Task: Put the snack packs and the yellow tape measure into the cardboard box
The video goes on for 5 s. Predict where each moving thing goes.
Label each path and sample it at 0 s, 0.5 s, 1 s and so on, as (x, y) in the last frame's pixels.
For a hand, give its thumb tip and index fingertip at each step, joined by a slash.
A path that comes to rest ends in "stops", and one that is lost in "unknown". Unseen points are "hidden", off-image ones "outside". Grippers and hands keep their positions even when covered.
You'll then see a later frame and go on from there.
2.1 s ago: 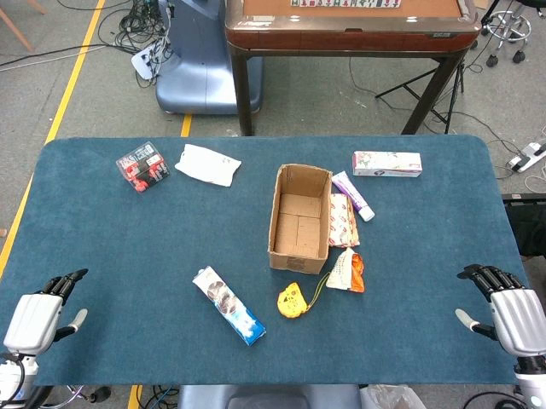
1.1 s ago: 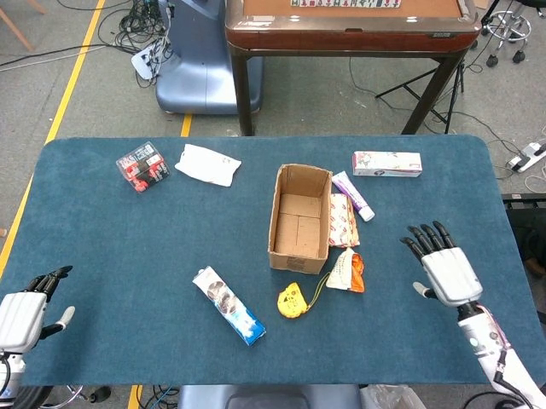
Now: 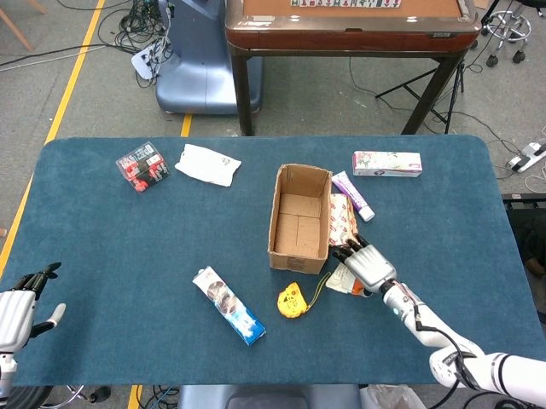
white and orange snack pack: (348, 277) (352, 280) (354, 270) (338, 234) (308, 206) (286, 241) stops
right robot hand: (362, 292)/(333, 253) (358, 294)/(343, 263) (359, 286)/(344, 253) (344, 253)/(327, 216) (314, 224)/(300, 187) (292, 230)/(270, 186) (297, 269)/(264, 231) (290, 307)/(267, 283) (293, 316)/(271, 303) (296, 316)/(275, 301) (296, 314)/(277, 297)

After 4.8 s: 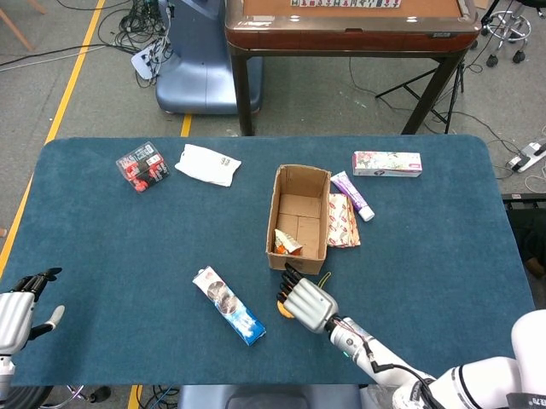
yellow tape measure: (292, 302) (292, 302) (292, 302) (294, 305) (294, 307) (287, 309) (269, 305) (268, 272) (287, 230) (299, 220) (291, 215)
left robot hand: (62, 307)/(61, 269) (58, 308)/(59, 284) (55, 308)/(56, 285) stops
right robot hand: (297, 314)/(278, 297) (295, 314)/(273, 295) (293, 314)/(272, 296) (293, 314)/(274, 297) (293, 314)/(275, 297) (287, 318)/(268, 298) (270, 315)/(249, 293) (271, 283)/(251, 257) (292, 243)/(275, 211) (304, 233)/(289, 200) (310, 238)/(286, 201)

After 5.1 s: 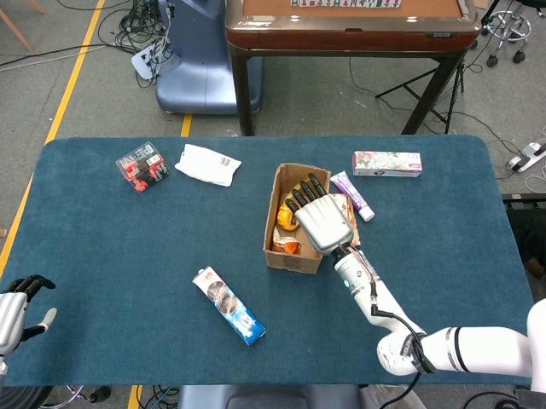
red-patterned beige snack pack: (342, 221) (342, 221) (342, 221) (342, 221) (342, 221) (342, 221) (342, 221) (342, 221) (342, 220) (350, 216) (353, 216)
right robot hand: (311, 239)/(286, 201) (327, 242)/(305, 197) (377, 245)/(358, 199) (404, 254)/(385, 208) (392, 249)/(374, 209) (368, 251)/(350, 221) (358, 252)/(337, 222) (350, 254)/(329, 224) (348, 255)/(328, 226) (363, 256)/(345, 226) (365, 256)/(345, 223)

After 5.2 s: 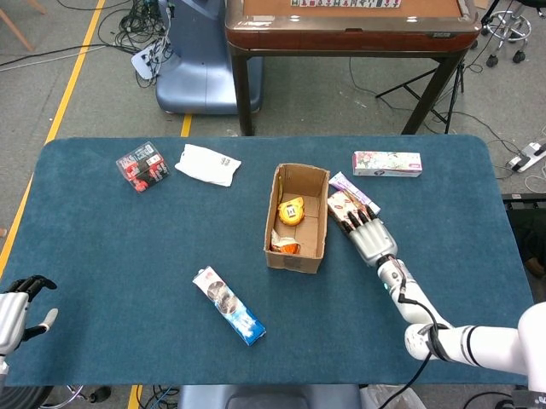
right robot hand: (364, 256)/(343, 222) (362, 265)/(340, 236) (379, 263)/(363, 234) (403, 254)/(393, 222) (397, 257)/(386, 226) (380, 265)/(365, 238) (382, 258)/(370, 230) (385, 259)/(372, 224) (379, 258)/(367, 214) (368, 245)/(363, 197) (359, 235)/(359, 189)

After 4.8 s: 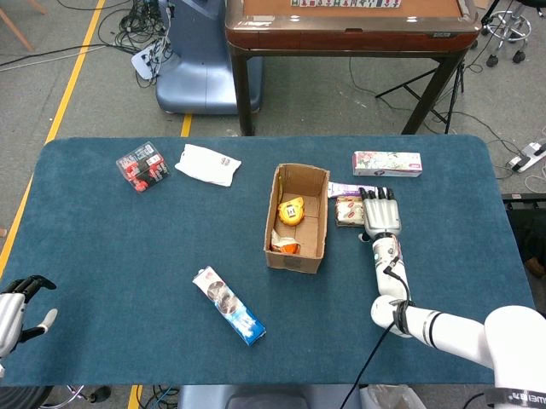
red-patterned beige snack pack: (363, 211) (363, 211) (363, 212) (363, 214) (364, 214) (372, 208) (373, 190) (359, 176) (339, 179) (322, 197) (308, 211)
right robot hand: (361, 236)/(360, 188) (356, 234)/(356, 191) (352, 232)/(353, 192) (352, 227)/(353, 197) (354, 224)/(356, 201) (362, 218)/(364, 193) (363, 201)/(362, 174) (350, 193)/(342, 166) (327, 204)/(312, 180) (308, 223)/(291, 203) (304, 228)/(280, 196)

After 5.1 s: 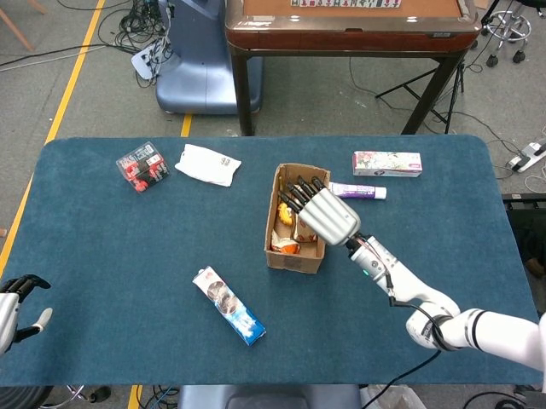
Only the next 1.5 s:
left robot hand: (50, 308)/(49, 286) (58, 311)/(58, 289) (65, 312)/(66, 290) (67, 310)/(69, 288)
right robot hand: (304, 228)/(279, 193) (376, 237)/(357, 192) (457, 279)/(458, 222) (491, 303)/(505, 247)

